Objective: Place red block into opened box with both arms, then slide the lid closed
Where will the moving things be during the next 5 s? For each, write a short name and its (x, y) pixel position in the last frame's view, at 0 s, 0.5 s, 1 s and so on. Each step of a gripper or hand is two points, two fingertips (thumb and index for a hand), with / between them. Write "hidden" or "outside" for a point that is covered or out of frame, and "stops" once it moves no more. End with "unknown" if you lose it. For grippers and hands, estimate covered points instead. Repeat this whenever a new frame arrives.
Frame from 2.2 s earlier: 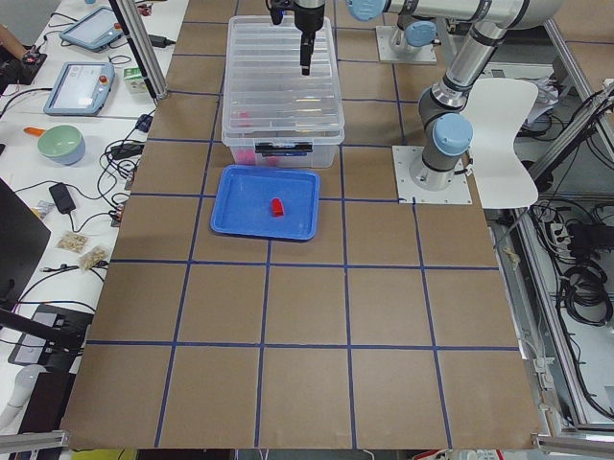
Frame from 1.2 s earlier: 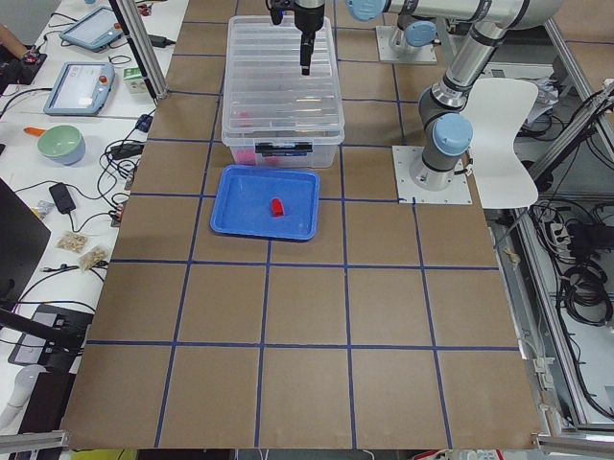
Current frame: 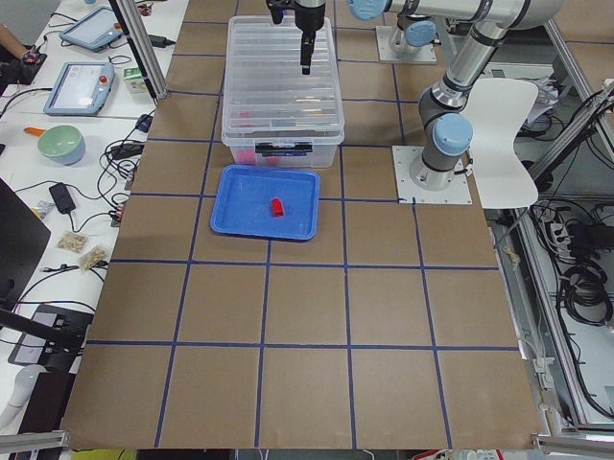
clear plastic box lid: (282, 73) (282, 73) (282, 72) (282, 71) (282, 67) (282, 56) (282, 47) (282, 41) stops
human hand: (30, 55)/(27, 60) (30, 55)/(27, 60) (30, 55)/(27, 60) (30, 55)/(27, 60) (30, 55)/(27, 60) (30, 55)/(27, 60) (30, 55)/(27, 60) (30, 55)/(27, 60) (28, 52)/(28, 56) (26, 48)/(30, 51) (24, 45)/(31, 46)
robot's right gripper: (275, 16)/(277, 4) (275, 26)/(277, 14) (278, 29)/(280, 17) (278, 28)/(279, 16) (276, 22)/(277, 10) (275, 16)/(277, 3) (275, 8)/outside (277, 3)/outside outside stops

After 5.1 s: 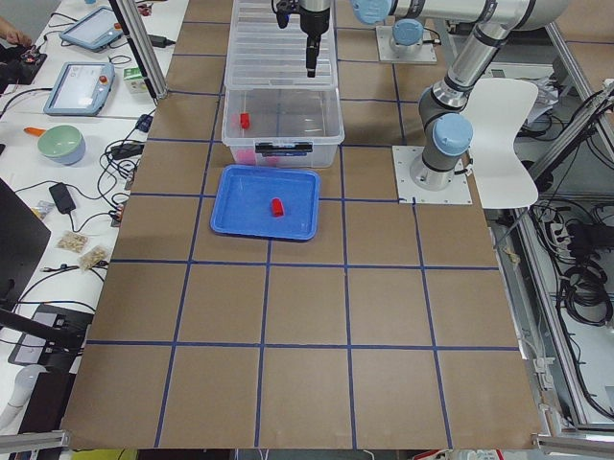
red block: (277, 207) (277, 207) (277, 207) (277, 207) (277, 207) (277, 207) (277, 207) (277, 207) (277, 206) (276, 203) (282, 171)
robot's left gripper: (311, 78)/(315, 59) (310, 79)/(314, 60) (307, 79)/(313, 60) (301, 90)/(312, 72) (276, 143)/(294, 125) (259, 191)/(281, 175) (262, 205)/(283, 190) (266, 211)/(285, 196) (271, 212)/(280, 205) (271, 208)/(279, 202) (275, 182)/(281, 175)

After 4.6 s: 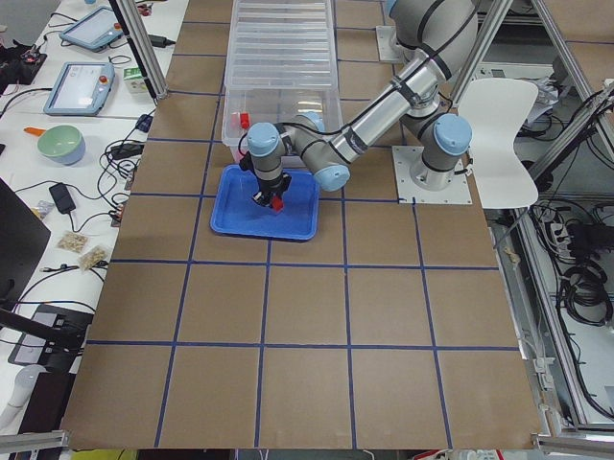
red block: (276, 202) (283, 166) (289, 132) (287, 130) (284, 129) (284, 128) (287, 132) (287, 135) stops
robot's left gripper: (271, 206)/(279, 200) (276, 177)/(282, 170) (284, 136)/(289, 128) (287, 114)/(288, 106) (282, 125)/(283, 117) (286, 136)/(286, 128) (288, 139)/(289, 131) (281, 135)/(283, 115) (281, 91)/(284, 70) (292, 59)/(296, 41) (292, 70)/(295, 51)

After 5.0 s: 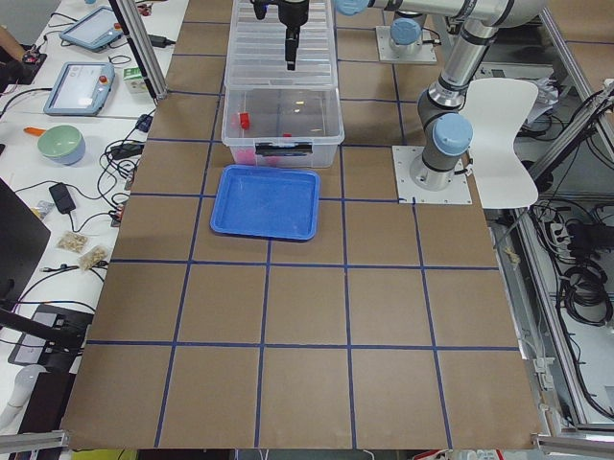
clear plastic box lid: (282, 36) (282, 36) (282, 36) (282, 36) (282, 39) (281, 43) (281, 50) (281, 60) (281, 68) (281, 75) (281, 75)
robot's left gripper: (292, 70)/(294, 51) (297, 67)/(299, 50) (295, 69)/(297, 51) (297, 73)/(297, 54) (297, 78)/(296, 59) (296, 80)/(295, 61) (297, 82)/(296, 63) (298, 76)/(298, 57) (296, 72)/(297, 53) (296, 76)/(296, 57) (294, 77)/(294, 59)
robot's right gripper: outside outside outside outside outside outside (288, 5)/outside (286, 13)/(289, 0) (286, 21)/(289, 8) (287, 24)/(290, 11) (281, 16)/(285, 2)

